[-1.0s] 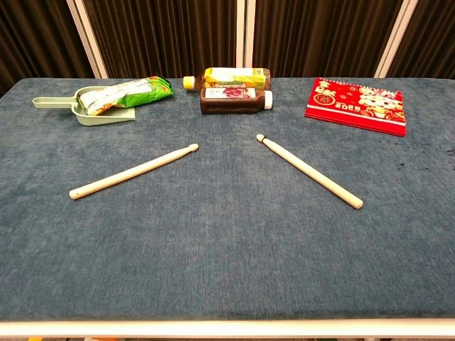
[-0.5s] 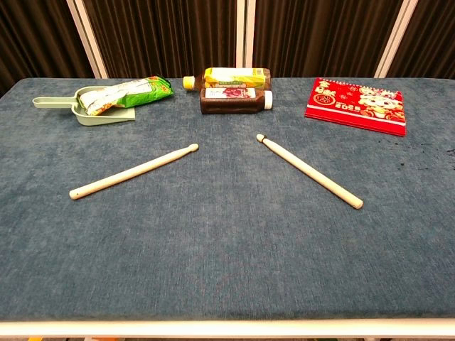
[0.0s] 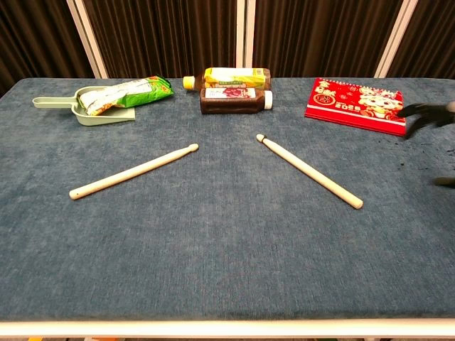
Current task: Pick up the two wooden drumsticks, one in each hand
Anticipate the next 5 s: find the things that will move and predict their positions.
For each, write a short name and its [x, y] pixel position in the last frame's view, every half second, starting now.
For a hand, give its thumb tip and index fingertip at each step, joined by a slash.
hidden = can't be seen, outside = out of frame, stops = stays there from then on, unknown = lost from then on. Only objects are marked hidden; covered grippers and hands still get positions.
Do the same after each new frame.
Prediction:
wooden drumstick with black ring: [311, 171] [311, 171] [307, 168] [306, 158] [306, 156] [306, 156] [306, 156] [304, 157] [316, 127] [374, 48] [389, 63]
left robot hand: outside outside outside outside outside outside outside outside outside [41, 145]/[38, 116] [91, 184]/[86, 161]
right robot hand: [434, 181]/[405, 138] [352, 201]/[330, 156] [355, 193]/[339, 151] [367, 166]/[356, 140] [350, 163]/[348, 153] [347, 166]/[348, 158] [344, 170]/[348, 159] [340, 166]/[345, 155] [357, 136]/[358, 122] [419, 65]/[420, 50] [437, 78]/[449, 67]

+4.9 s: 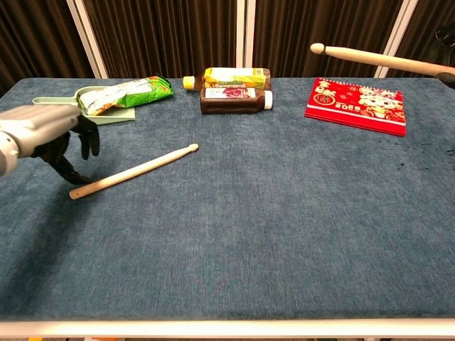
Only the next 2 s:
wooden drumstick with black ring: [390, 62] [388, 70] [388, 75] [392, 82] [400, 88]
plain wooden drumstick: [134, 172] [134, 172] [134, 172] [139, 172] [149, 170]
left robot hand: [90, 181]/[85, 158] [96, 193]/[88, 175] [97, 195]/[86, 184] [99, 193]/[87, 183] [98, 185]/[82, 175]
right robot hand: [438, 76]/[449, 65] [434, 85]/[446, 75] [433, 90]/[443, 79] [437, 98]/[442, 87] [447, 109]/[451, 97]

